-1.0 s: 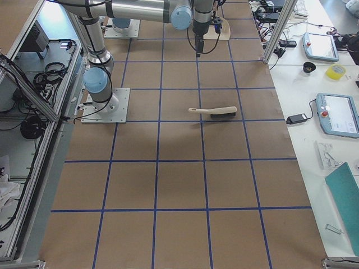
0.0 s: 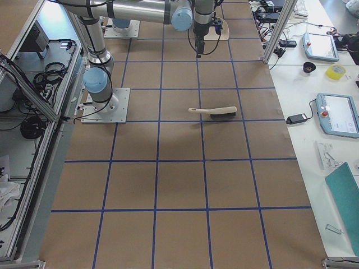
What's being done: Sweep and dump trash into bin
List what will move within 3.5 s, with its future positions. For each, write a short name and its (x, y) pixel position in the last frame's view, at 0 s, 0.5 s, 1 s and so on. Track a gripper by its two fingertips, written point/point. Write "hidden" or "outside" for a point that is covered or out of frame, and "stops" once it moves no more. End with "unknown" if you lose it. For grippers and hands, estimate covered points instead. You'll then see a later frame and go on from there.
robot's left gripper: (210, 11)/(214, 11) (210, 11)/(214, 11) (210, 8)/(217, 8) outside outside outside outside outside

